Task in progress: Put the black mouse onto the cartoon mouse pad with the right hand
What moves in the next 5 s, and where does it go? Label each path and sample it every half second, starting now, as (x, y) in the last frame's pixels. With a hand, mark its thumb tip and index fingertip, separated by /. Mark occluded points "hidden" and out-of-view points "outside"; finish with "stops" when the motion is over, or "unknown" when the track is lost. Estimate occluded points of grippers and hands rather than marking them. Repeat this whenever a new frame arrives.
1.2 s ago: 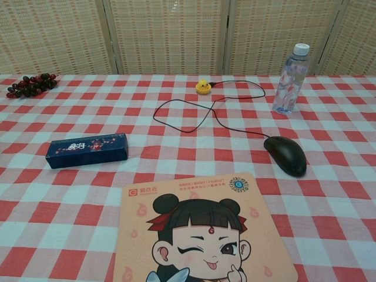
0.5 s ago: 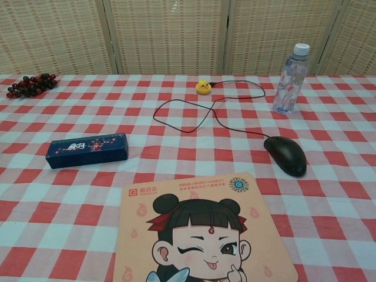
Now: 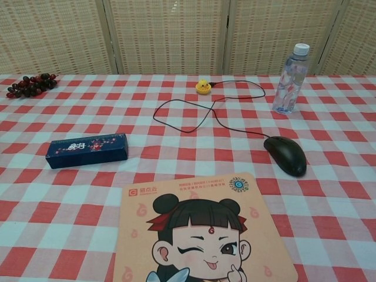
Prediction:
black wired mouse: (286, 156) (286, 156) (286, 156) (285, 156) (274, 155) (269, 155) (269, 155) (269, 155) (269, 155) (270, 155) (273, 156)
right robot hand: outside (373, 139)/(346, 140) (360, 152)/(327, 151) (341, 157)/(311, 158) (319, 156)/(291, 158) (310, 145)/(280, 125) (304, 139)/(269, 105) (296, 146)/(258, 116) (291, 156)/(252, 131) (288, 160)/(253, 137) (287, 160)/(259, 140)

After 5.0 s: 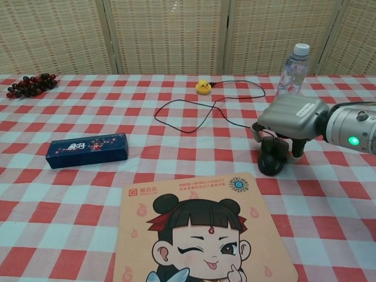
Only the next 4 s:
black wired mouse: (273, 156) (270, 150) (249, 156) (227, 178) (208, 199) (201, 213) (199, 216) stops
right robot hand: (287, 160)/(259, 140) (284, 156)/(257, 134) (266, 160)/(232, 139) (246, 180)/(206, 161) (227, 197)/(186, 181) (220, 205)/(165, 189) (239, 188)/(171, 162) (288, 146)/(237, 110) (375, 118)/(353, 79)

